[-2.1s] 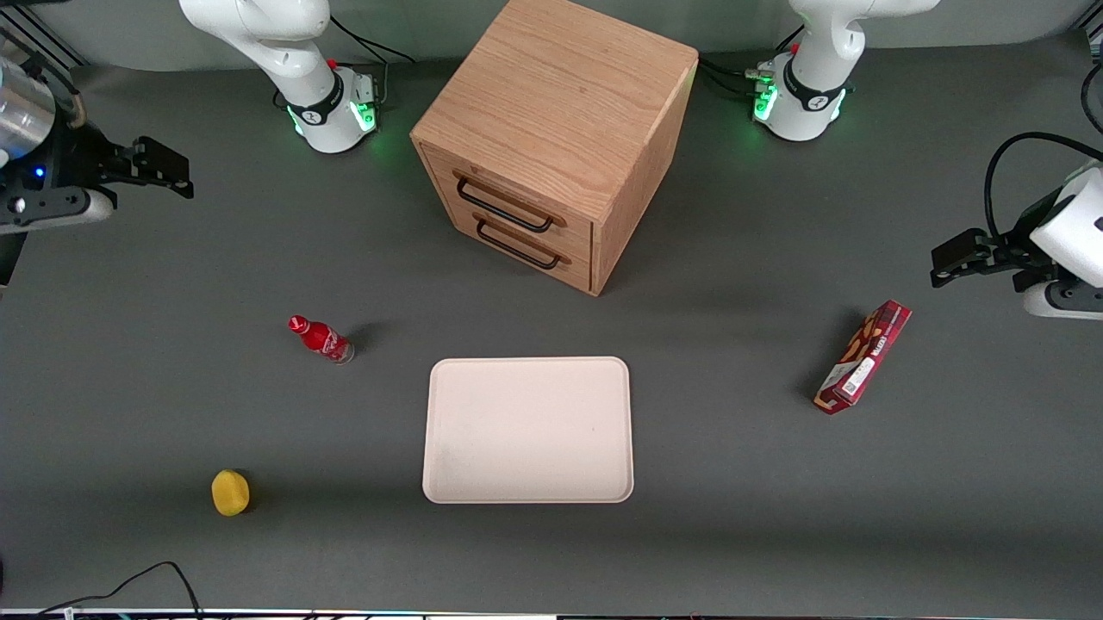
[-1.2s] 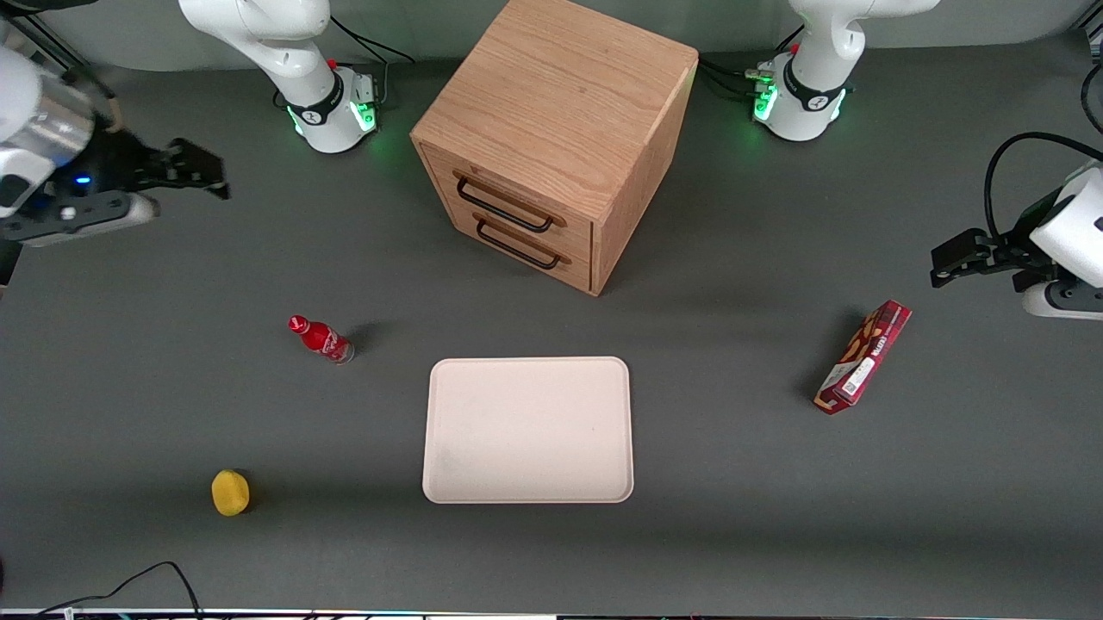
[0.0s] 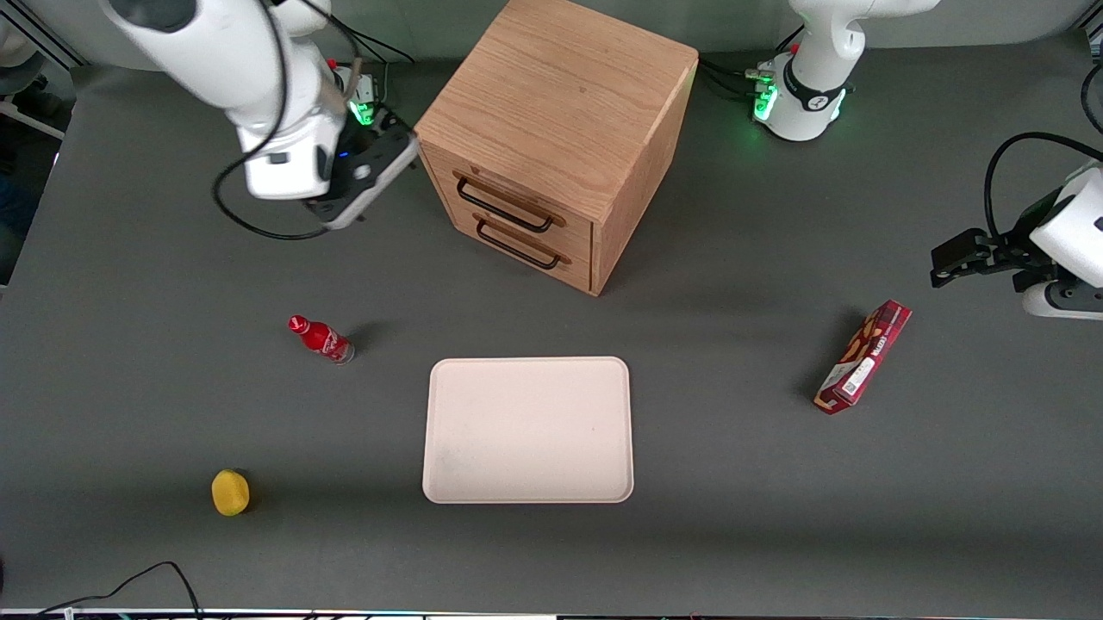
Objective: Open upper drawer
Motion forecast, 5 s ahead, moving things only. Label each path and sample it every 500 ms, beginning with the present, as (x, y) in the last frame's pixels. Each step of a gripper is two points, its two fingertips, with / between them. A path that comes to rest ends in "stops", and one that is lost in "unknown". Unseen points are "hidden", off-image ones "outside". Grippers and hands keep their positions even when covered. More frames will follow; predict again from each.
gripper: (360, 215)/(407, 168) (436, 249)/(469, 196) (473, 252)/(501, 201) (480, 241)/(506, 191) (479, 240)/(505, 191) (482, 245)/(508, 197) (482, 245)/(508, 198) (484, 248)/(510, 201) (484, 248)/(511, 201) stops

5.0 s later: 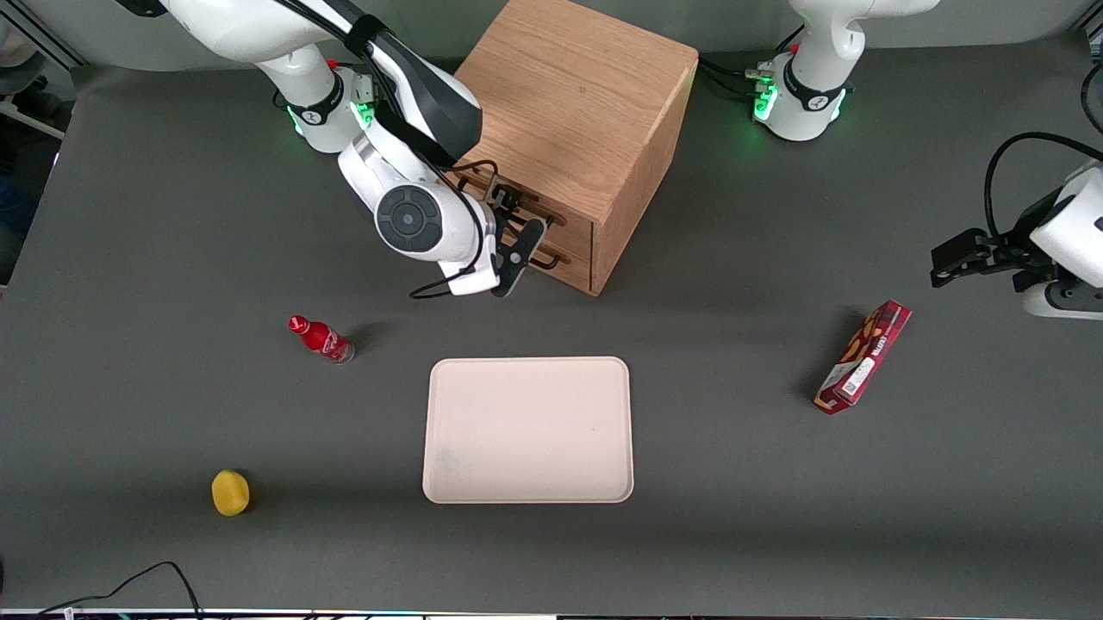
wooden upper drawer with black handle: (534, 150) (534, 150) (534, 150) (534, 150) (534, 150) (527, 162) (518, 179) (508, 195) (498, 212) (489, 227) (480, 242)
gripper: (488, 255)/(513, 210) (487, 254)/(513, 209) (488, 257)/(514, 211) (491, 262)/(516, 217) (494, 267)/(520, 222) (482, 286)/(508, 241) (471, 302)/(499, 257) (453, 323)/(482, 277) (445, 342)/(474, 296) (432, 360)/(462, 314) (423, 375)/(453, 329)

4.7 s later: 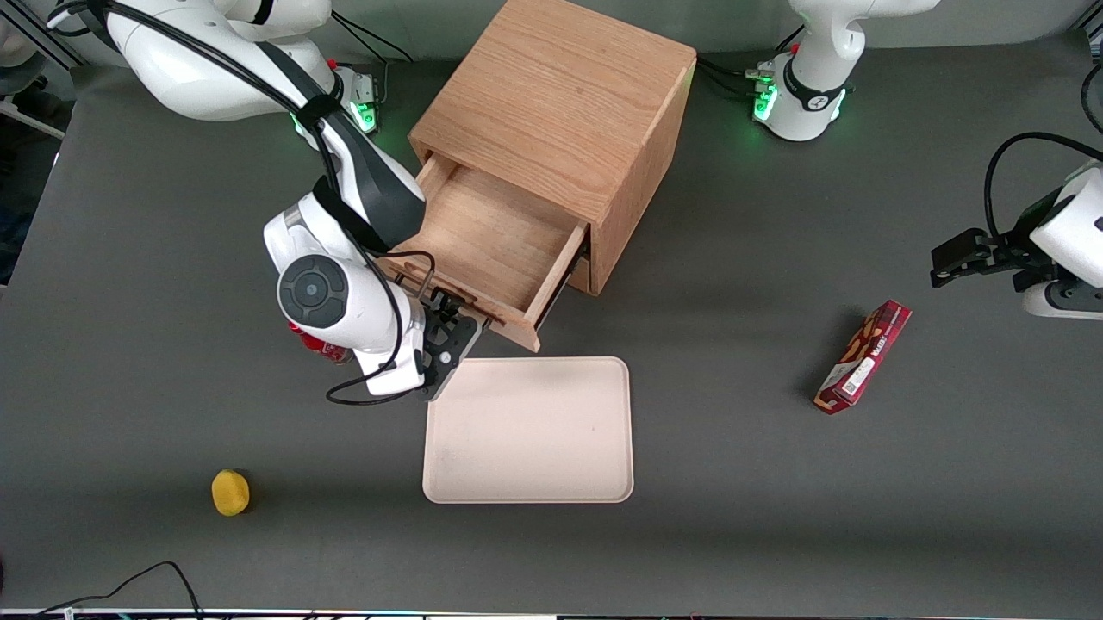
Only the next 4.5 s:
wooden upper drawer with black handle: (484, 234) (477, 247) (473, 253) stops
gripper: (427, 367)/(457, 321) (415, 381)/(447, 334) (403, 391)/(435, 344) (397, 392)/(430, 343) (372, 383)/(408, 333) (287, 322)/(333, 267) (216, 241)/(275, 196) (142, 201)/(210, 169) (141, 193)/(209, 173) (155, 208)/(218, 193)

